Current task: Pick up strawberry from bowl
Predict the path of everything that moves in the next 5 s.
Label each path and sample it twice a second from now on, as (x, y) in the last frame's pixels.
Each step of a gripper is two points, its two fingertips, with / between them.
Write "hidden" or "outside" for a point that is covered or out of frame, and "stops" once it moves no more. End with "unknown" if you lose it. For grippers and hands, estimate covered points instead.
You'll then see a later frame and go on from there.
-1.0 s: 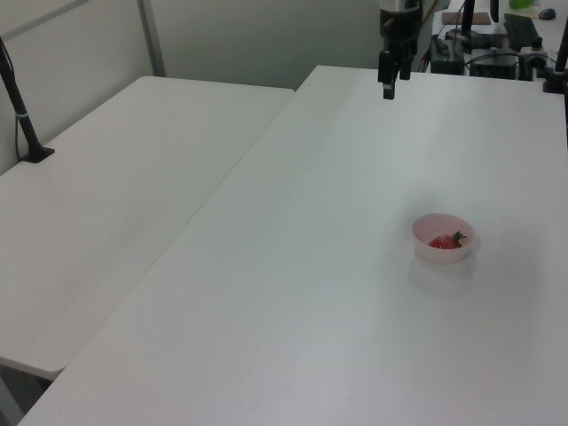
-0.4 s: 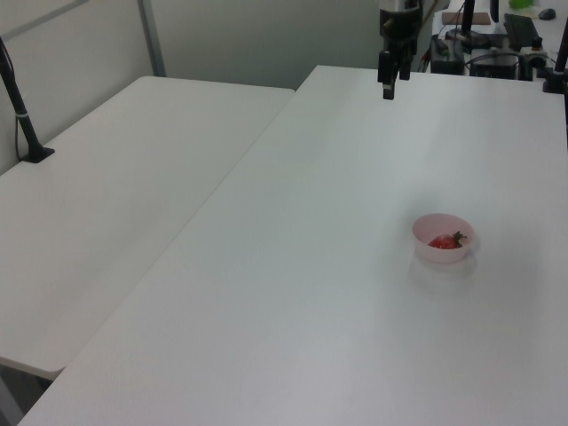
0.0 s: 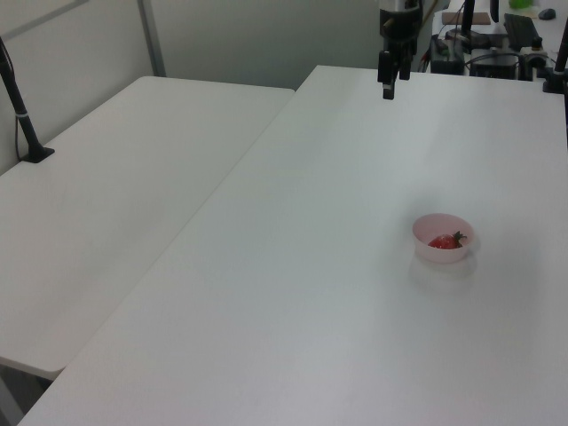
gripper: (405, 81)/(390, 99) (405, 80)/(390, 99) (405, 79)/(391, 98) (406, 78)/(391, 97) (394, 90)/(382, 110) (407, 141)/(400, 164) (430, 182)/(428, 206) (444, 210)/(444, 233) (444, 225)/(443, 246) (441, 236)/(440, 255) (441, 240)/(441, 254)

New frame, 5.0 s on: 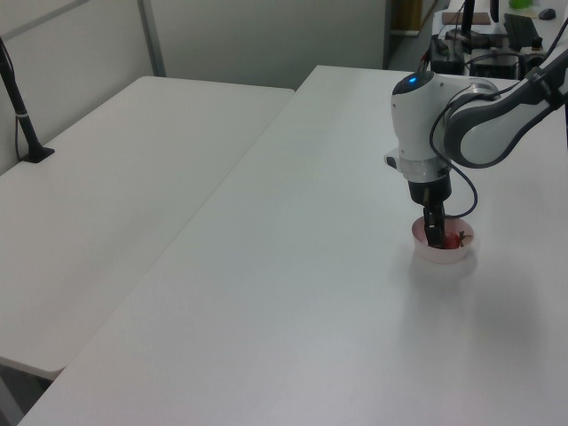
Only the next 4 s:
red strawberry: (449, 241) (448, 242) (448, 242) (447, 242) (445, 242) (436, 234) (411, 164) (391, 165) (377, 171)
gripper: (441, 240)/(441, 254) (441, 236)/(440, 249) (446, 226)/(447, 244) (450, 230)/(452, 250) (453, 244)/(455, 256) (445, 236)/(446, 247) (419, 168)/(418, 176) (396, 167)/(393, 176) (384, 167)/(378, 179)

